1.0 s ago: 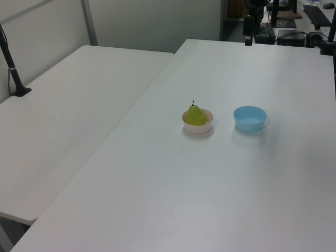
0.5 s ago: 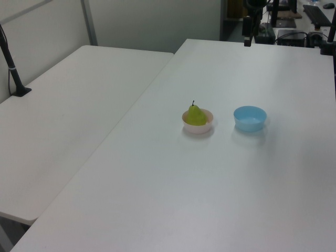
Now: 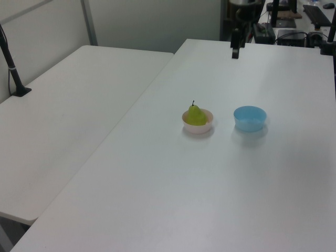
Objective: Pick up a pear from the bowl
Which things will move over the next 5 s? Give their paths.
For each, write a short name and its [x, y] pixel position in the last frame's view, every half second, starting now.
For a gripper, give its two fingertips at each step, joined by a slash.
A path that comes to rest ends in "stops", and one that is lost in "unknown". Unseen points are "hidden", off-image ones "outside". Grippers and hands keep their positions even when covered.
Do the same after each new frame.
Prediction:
green pear: [196, 117] [196, 117] [196, 117] [196, 117] [196, 117] [196, 116] [200, 104] [207, 91] [215, 86] [215, 90] [215, 89]
gripper: [241, 48]/[235, 58] [220, 82]/[216, 93] [204, 99]/[199, 111] [199, 105]/[195, 118] [197, 111]/[194, 122] [196, 113]/[194, 121] [201, 100]/[198, 107] [207, 87]/[204, 94] [217, 81]/[213, 88] [216, 86]/[212, 93] [218, 73]/[212, 84]

